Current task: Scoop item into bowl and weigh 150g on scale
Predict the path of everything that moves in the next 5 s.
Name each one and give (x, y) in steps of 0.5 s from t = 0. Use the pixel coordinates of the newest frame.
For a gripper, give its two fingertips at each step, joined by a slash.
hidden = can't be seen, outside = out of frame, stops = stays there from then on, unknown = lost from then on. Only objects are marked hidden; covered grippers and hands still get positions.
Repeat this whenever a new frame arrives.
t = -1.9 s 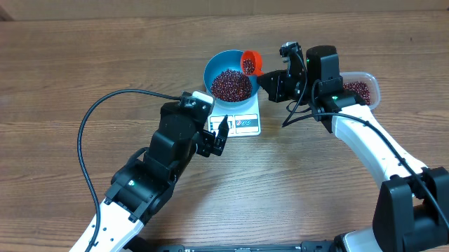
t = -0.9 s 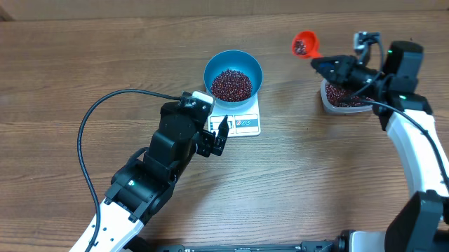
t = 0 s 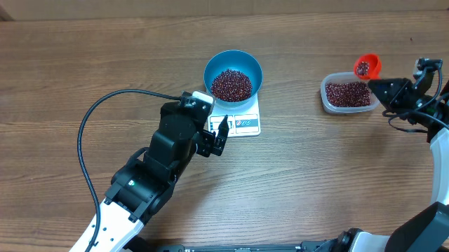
orange scoop with blue handle: (370, 69) (363, 82) (357, 92) (355, 94) (354, 96) (352, 101) stops
robot's right gripper: (370, 85)/(370, 85) (366, 103)/(366, 103) (364, 105)/(364, 105) (362, 100)/(362, 100) (348, 102)/(350, 104) (335, 100)/(355, 116) (330, 106)/(359, 123) (338, 116)/(372, 120) stops

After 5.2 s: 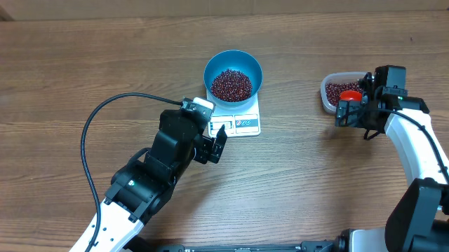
robot's left gripper: (185, 113)/(222, 128) (195, 123)/(230, 132) (197, 143)/(230, 145) (198, 143)/(230, 142) (206, 143)/(238, 142) (204, 143)/(236, 142) (204, 143)/(236, 141) (204, 143)/(236, 141) (204, 143)/(237, 141) (204, 143)/(237, 141) (209, 138)/(242, 139)

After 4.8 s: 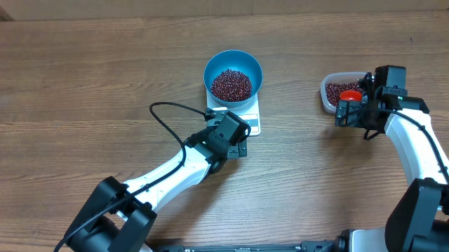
robot's left gripper: (206, 141)/(238, 139) (207, 124)/(241, 129) (172, 121)/(205, 131) (144, 129)/(181, 139) (138, 145)/(175, 152) (134, 144)/(172, 152) (131, 144)/(168, 151) (128, 145)/(166, 150) (124, 146)/(162, 149) (117, 149)/(153, 146) (117, 149)/(153, 146)

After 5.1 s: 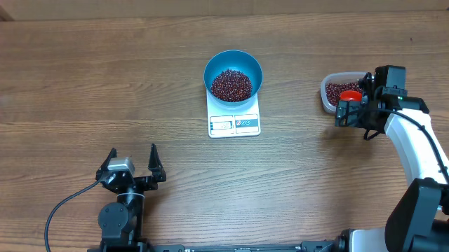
robot's right gripper: (338, 117)/(373, 120) (338, 117)/(373, 120) (338, 116)/(373, 120) (344, 92)/(381, 95) (342, 94)/(384, 88) (327, 129)/(365, 122) (325, 137)/(361, 132) (322, 141)/(358, 138) (315, 145)/(352, 137) stops

